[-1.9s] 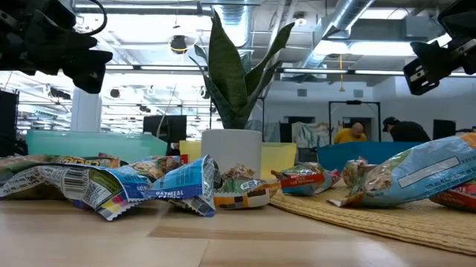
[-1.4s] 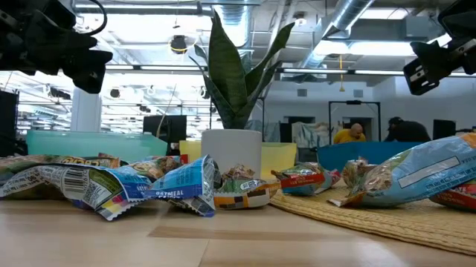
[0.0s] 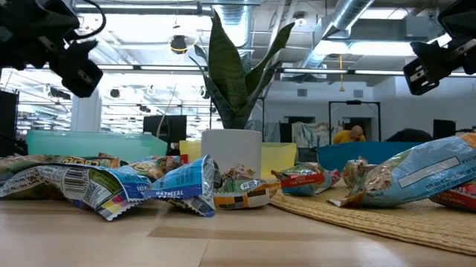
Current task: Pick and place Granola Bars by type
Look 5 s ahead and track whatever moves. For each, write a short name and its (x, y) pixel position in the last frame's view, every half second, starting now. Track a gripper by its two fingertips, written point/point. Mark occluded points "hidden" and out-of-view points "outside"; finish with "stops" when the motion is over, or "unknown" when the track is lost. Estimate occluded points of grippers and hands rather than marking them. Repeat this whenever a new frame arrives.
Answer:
robot's left gripper: (94, 38)/(76, 19) (112, 29)/(96, 16) (138, 67)/(126, 62) (139, 127)/(126, 125) (148, 158)/(128, 162) (151, 163)/(134, 171) (134, 170)/(130, 171) (124, 168)/(124, 168) (149, 152)/(135, 157) (144, 167)/(125, 177) (131, 177)/(120, 181)

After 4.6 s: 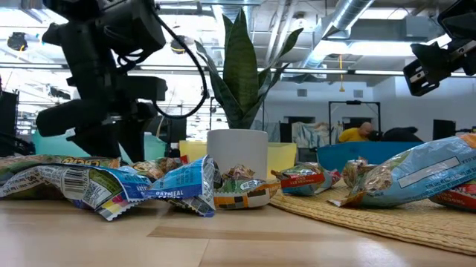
light blue granola bar with red ends: (143, 168) (141, 168) (146, 150) (151, 72) (144, 25) (138, 53) (138, 79) (144, 89) (166, 105) (188, 121) hidden
robot's left gripper: (141, 170)/(123, 180) (128, 178)/(120, 181) (132, 163)/(129, 163) (156, 66)/(154, 63) (144, 13)/(142, 9) (141, 59)/(140, 57) (132, 94)/(133, 94) (152, 90)/(154, 90) (198, 107)/(199, 106) (203, 125)/(205, 123) (199, 127)/(207, 122)

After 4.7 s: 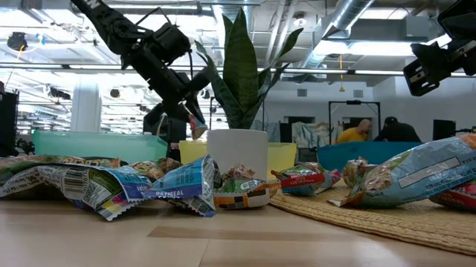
robot's left gripper: (201, 125)/(205, 122) (199, 127)/(208, 121) (205, 114)/(212, 108) (170, 83)/(173, 77) (129, 59)/(121, 50) (85, 89)/(63, 82) (105, 153)/(83, 154) (114, 167)/(97, 169) (105, 177)/(90, 181) (99, 185)/(89, 187) (129, 153)/(127, 152)

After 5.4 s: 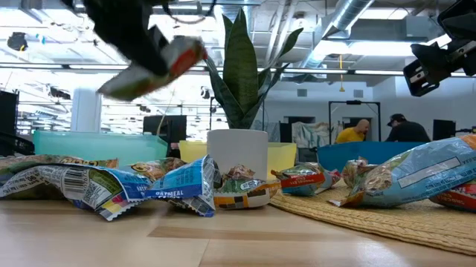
white, red and green granola bar: (152, 70) (158, 15) (170, 15) (181, 41) (184, 56) (196, 91) (208, 124) hidden hidden hidden hidden
robot's left gripper: (171, 72)/(170, 71) outside (188, 2)/(188, 1) (193, 42)/(194, 42) (188, 58)/(189, 57) (210, 108)/(211, 108) (211, 127)/(212, 127) (205, 132)/(211, 129) (204, 131)/(212, 127) (208, 96)/(214, 93) (200, 23)/(203, 15)

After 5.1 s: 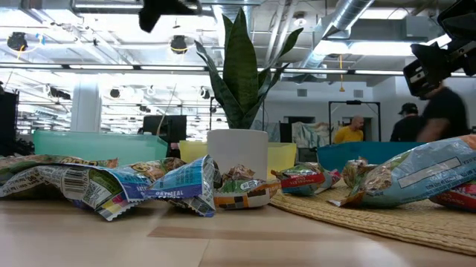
blue and orange granola bar: (55, 171) (55, 171) (55, 171) (55, 171) (55, 171) (55, 171) (56, 171) (71, 152) (108, 93) (139, 25) (136, 49)
robot's left gripper: (196, 11)/(198, 1) outside (92, 22)/(74, 8) (76, 86)/(58, 80) (65, 119)/(42, 114) (59, 157)/(20, 162) (50, 181)/(10, 189) (33, 185)/(28, 186) (110, 100)/(108, 99) (142, 27)/(142, 24) (130, 54)/(130, 52)

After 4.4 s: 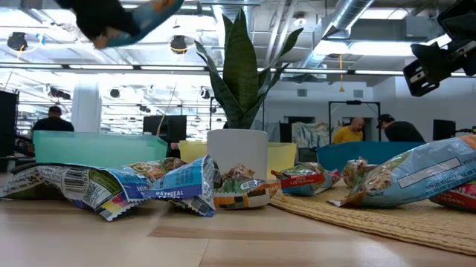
blue and orange granola bar: (140, 20) (137, 44) (134, 67) (134, 96) (133, 117) (132, 135) hidden hidden hidden hidden hidden
robot's left gripper: (141, 36)/(140, 33) (131, 47)/(131, 45) (131, 79)/(132, 79) (125, 107)/(126, 107) (119, 128)/(119, 129) (124, 138)/(124, 139) (125, 136)/(124, 141) (138, 110)/(140, 111) (114, 53)/(101, 39) outside outside

